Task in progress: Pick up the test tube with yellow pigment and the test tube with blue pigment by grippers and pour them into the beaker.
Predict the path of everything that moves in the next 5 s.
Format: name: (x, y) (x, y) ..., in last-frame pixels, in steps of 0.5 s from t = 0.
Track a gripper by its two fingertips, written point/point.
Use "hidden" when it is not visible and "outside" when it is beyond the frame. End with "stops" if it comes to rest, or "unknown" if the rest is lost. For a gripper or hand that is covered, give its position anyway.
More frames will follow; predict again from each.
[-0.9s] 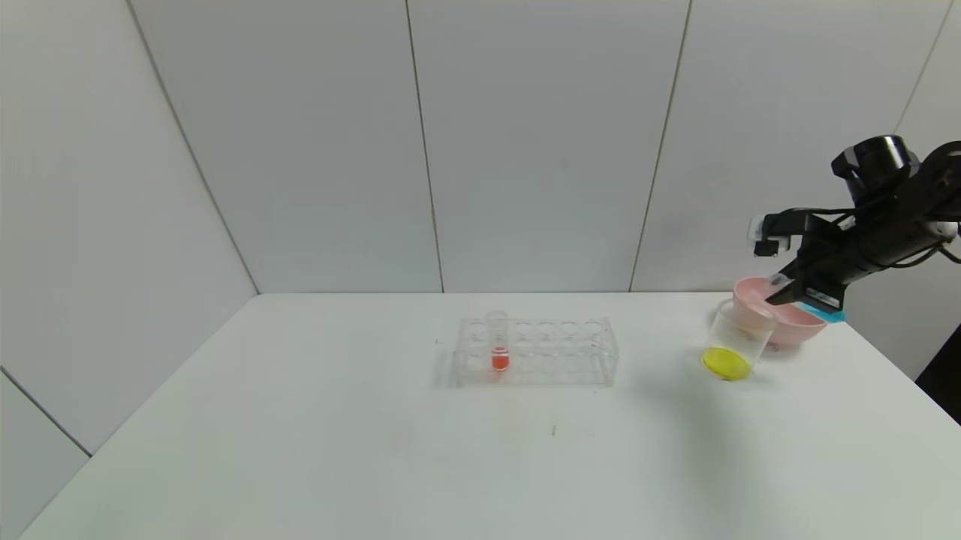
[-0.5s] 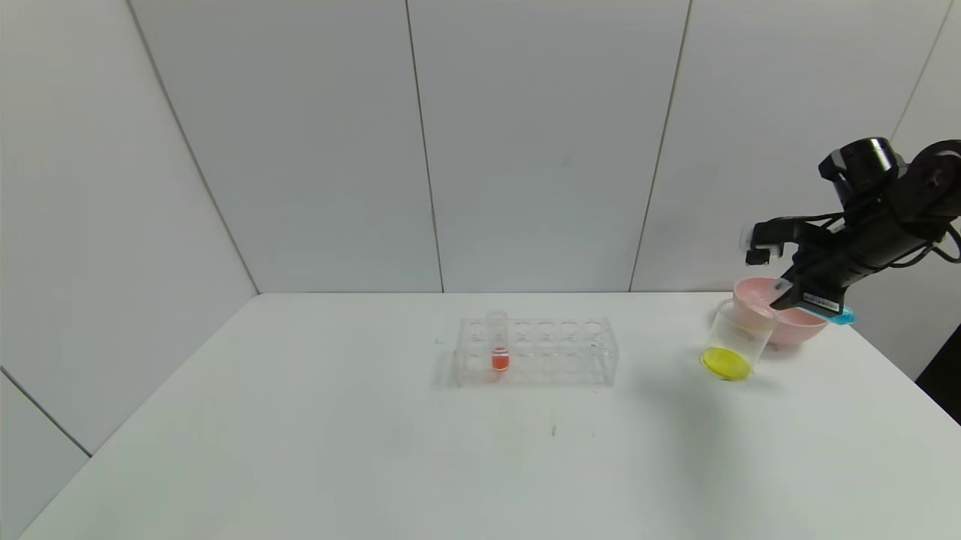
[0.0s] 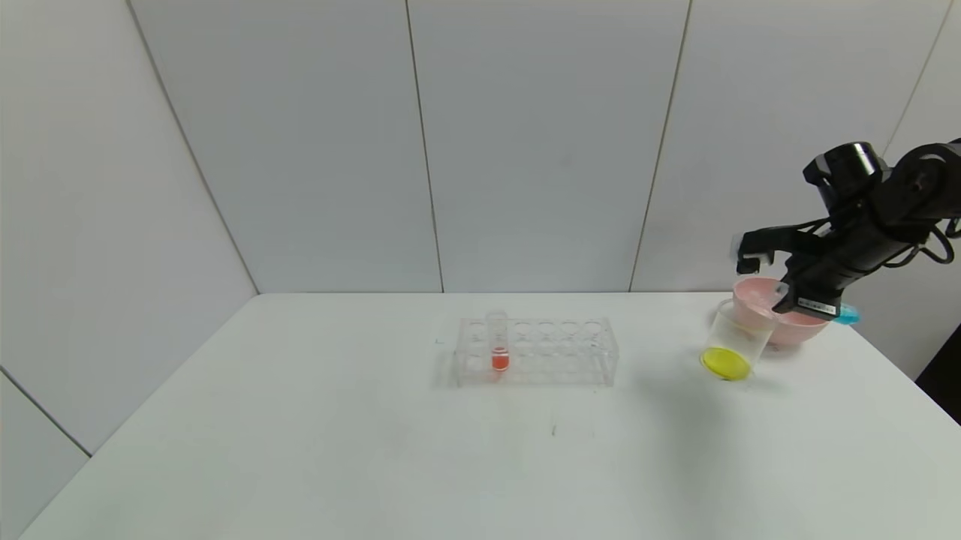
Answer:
clear test tube for blue pigment: (818, 303) (820, 304) (829, 300) (839, 293) (843, 277) (826, 274) (777, 275) (759, 232) (771, 236) (790, 251) (809, 266)
robot's right gripper: (777, 305)/(779, 290) (780, 308)/(780, 292) (787, 304)/(787, 288) (798, 301)/(797, 284) (802, 290)/(798, 273) (797, 290)/(792, 272) (742, 278)/(745, 262) (732, 193)/(745, 189) (790, 206)/(805, 204) (822, 230)/(839, 228) (806, 234)/(823, 233)

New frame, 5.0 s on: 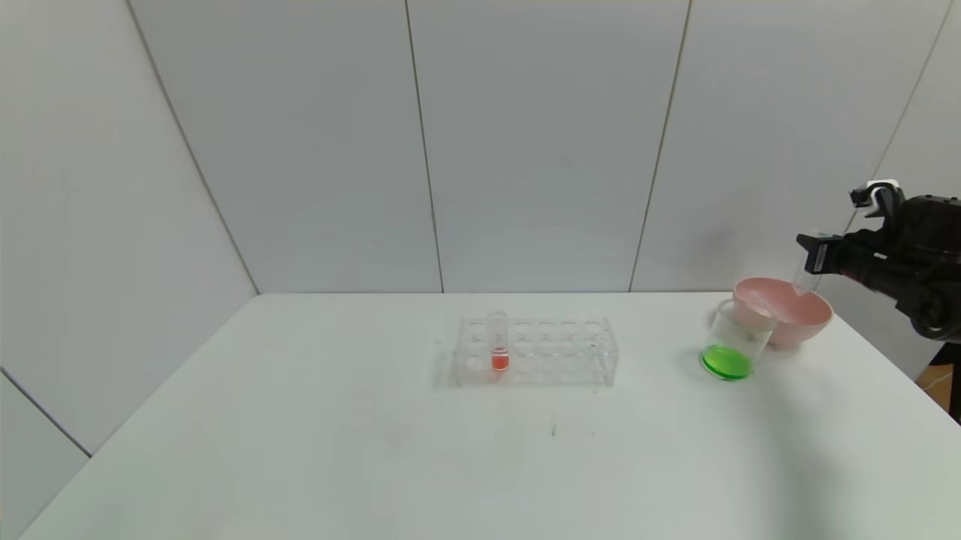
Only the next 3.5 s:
clear test tube for blue pigment: (809, 266) (791, 285) (772, 305) stops
robot's right gripper: (806, 234)/(823, 233) (774, 247)/(811, 245) (707, 224)/(755, 222) (732, 207)/(792, 207) (900, 172)/outside outside outside outside

